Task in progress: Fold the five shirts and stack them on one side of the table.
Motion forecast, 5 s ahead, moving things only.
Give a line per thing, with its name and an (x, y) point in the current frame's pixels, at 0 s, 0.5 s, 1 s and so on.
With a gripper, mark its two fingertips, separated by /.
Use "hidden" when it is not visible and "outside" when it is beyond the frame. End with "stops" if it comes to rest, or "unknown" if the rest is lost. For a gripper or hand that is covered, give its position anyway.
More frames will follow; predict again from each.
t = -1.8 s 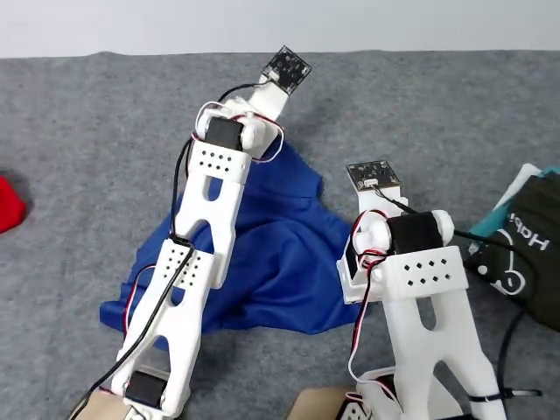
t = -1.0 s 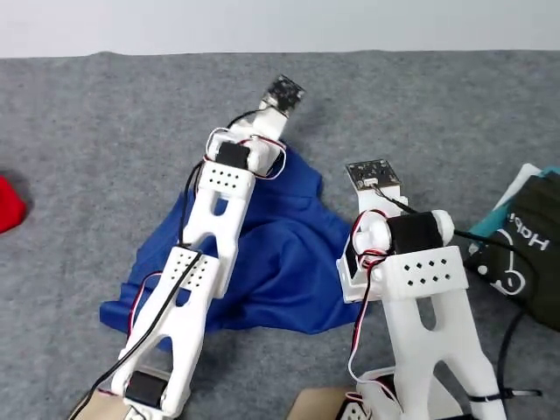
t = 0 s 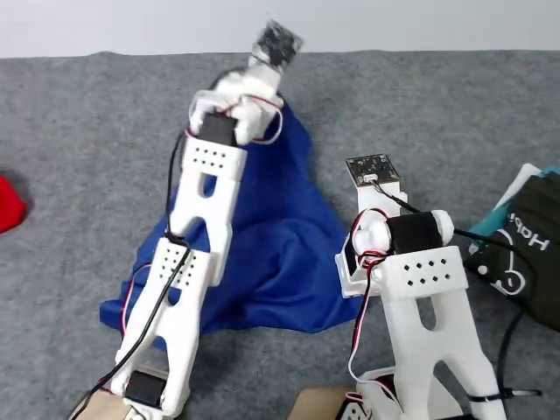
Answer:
blue shirt: (246, 240) (244, 243) (243, 245) (243, 246) (242, 245) (240, 242) (238, 241) (238, 241) (237, 241) (236, 239) (227, 215)
left gripper: (251, 130)/(255, 133) (206, 125)/(224, 130) (204, 133)/(230, 143) (227, 159)/(252, 174) (236, 163)/(243, 167) (226, 150)/(232, 153) (196, 126)/(219, 136) (190, 147)/(216, 157) (194, 161)/(213, 170) (203, 164)/(210, 168) (188, 113)/(193, 115)
right gripper: (367, 262)/(373, 262) (371, 245)/(376, 245) (370, 245)/(375, 245) (367, 256)/(373, 256) (366, 250)/(371, 250) (366, 249)/(371, 249) (367, 240)/(372, 240) (365, 242)/(371, 242) (365, 242)/(370, 242) (365, 242)/(370, 242) (364, 209)/(369, 207)

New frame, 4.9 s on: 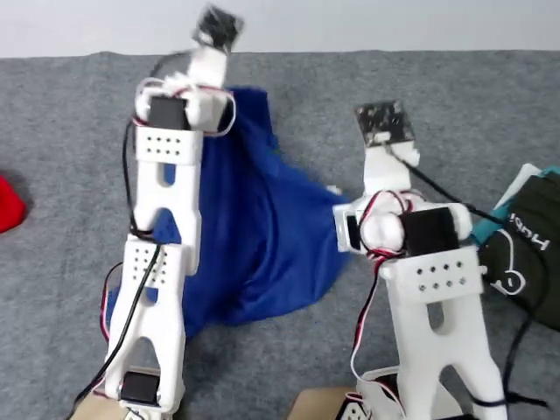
blue shirt: (227, 223) (221, 161) (208, 163) (193, 197) (177, 232) (219, 227) (241, 223) (243, 210) (244, 192) (244, 174) (244, 165)
left gripper: (196, 123)/(200, 125) (136, 49)/(143, 51) (89, 50)/(95, 51) (47, 88)/(50, 89) (6, 126)/(6, 126) (100, 121)/(104, 122) (142, 126)/(148, 128) (129, 107)/(134, 109) (124, 78)/(130, 80) (125, 52)/(130, 54) (129, 40)/(134, 42)
right gripper: (365, 216)/(370, 215) (357, 160)/(362, 155) (377, 152)/(384, 143) (411, 168)/(421, 156) (445, 183)/(458, 168) (389, 172)/(397, 163) (357, 161)/(363, 157) (364, 133)/(370, 129) (364, 95)/(370, 91) (361, 67)/(367, 64) (361, 57)/(367, 54)

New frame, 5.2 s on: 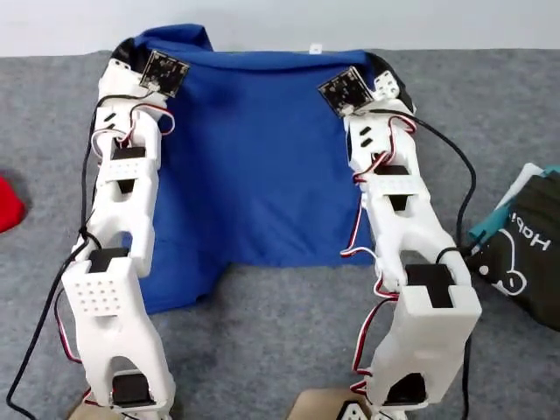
blue shirt: (245, 165) (241, 193) (241, 214) (239, 220) (238, 224) stops
left gripper: (131, 39)/(136, 40) (156, 99)/(161, 102) (156, 181)/(158, 185) (149, 200)/(151, 204) (133, 210)/(136, 213) (132, 211)/(135, 215) (134, 213)/(136, 216) (136, 214)/(139, 218) (134, 213)/(137, 216) (131, 211)/(134, 214) (131, 210)/(138, 222)
right gripper: (361, 56)/(367, 52) (352, 112)/(358, 108) (359, 162)/(363, 158) (361, 194)/(365, 191) (361, 210)/(365, 207) (361, 230)/(367, 227) (356, 236)/(366, 229) (348, 242)/(365, 228) (347, 254)/(363, 239) (345, 247)/(361, 234) (344, 261)/(359, 248)

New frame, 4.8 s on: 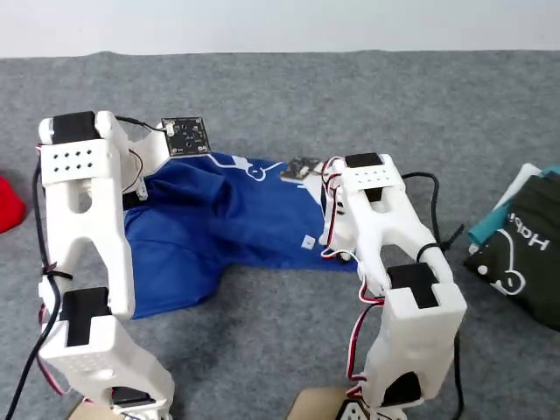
left gripper: (131, 210)/(134, 214) (132, 209)/(143, 232) (101, 188)/(119, 218) (54, 158)/(74, 180) outside outside outside outside (46, 225)/(53, 225) (96, 242)/(101, 242) (100, 225)/(105, 225)
right gripper: (344, 261)/(359, 248) (343, 262)/(359, 248) (329, 246)/(346, 232) (286, 215)/(306, 203) (230, 202)/(252, 191) (213, 208)/(229, 199) (206, 209)/(215, 203) (205, 195)/(210, 192) (224, 173)/(230, 170) (261, 142)/(267, 139) (297, 132)/(304, 129)

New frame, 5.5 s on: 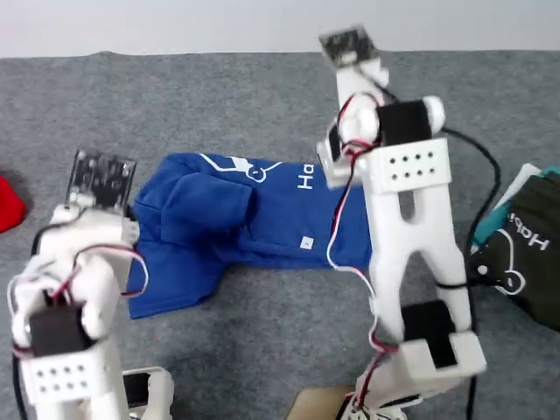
left gripper: (122, 209)/(127, 211) (121, 216)/(127, 218) (111, 228)/(117, 230) (117, 227)/(122, 229) (123, 226)/(128, 227) (119, 218)/(124, 219) (149, 187)/(155, 192) (194, 166)/(205, 181) (227, 184)/(235, 205) (227, 192)/(230, 196) (165, 140)/(170, 144)
right gripper: (341, 178)/(354, 172) (342, 260)/(360, 242) (347, 281)/(359, 256) (348, 270)/(358, 255) (350, 265)/(356, 258) (351, 264)/(355, 259) (353, 264)/(357, 259) (357, 262)/(361, 257) (357, 262)/(361, 257) (357, 262)/(361, 257) (367, 212)/(372, 208)

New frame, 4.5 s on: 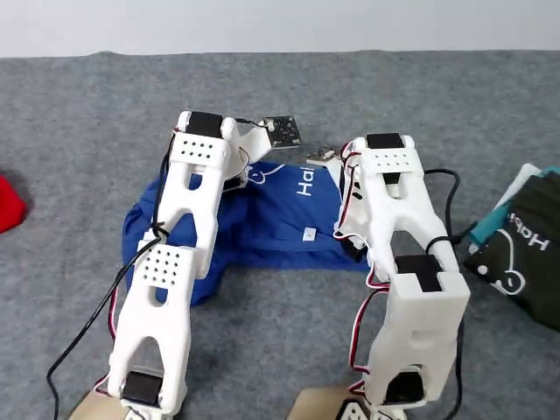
blue shirt: (236, 227) (239, 223) (243, 219) (242, 222) (241, 225) (241, 227) (241, 227) (241, 227) (241, 226) (238, 223) (214, 199)
left gripper: (227, 192)/(230, 196) (165, 140)/(170, 144) (103, 87)/(110, 92) (127, 131)/(135, 142) (173, 198)/(180, 217) (197, 237)/(206, 266) (210, 249)/(217, 275) (220, 267)/(223, 272) (215, 243)/(218, 248) (178, 178)/(183, 183) (109, 77)/(115, 81)
right gripper: (357, 262)/(361, 257) (367, 212)/(372, 208) (378, 162)/(383, 158) (378, 159)/(383, 155) (375, 168)/(381, 164) (374, 171)/(380, 167) (374, 171)/(380, 166) (374, 171)/(380, 166) (374, 171)/(380, 166) (374, 171)/(380, 166) (382, 160)/(388, 155)

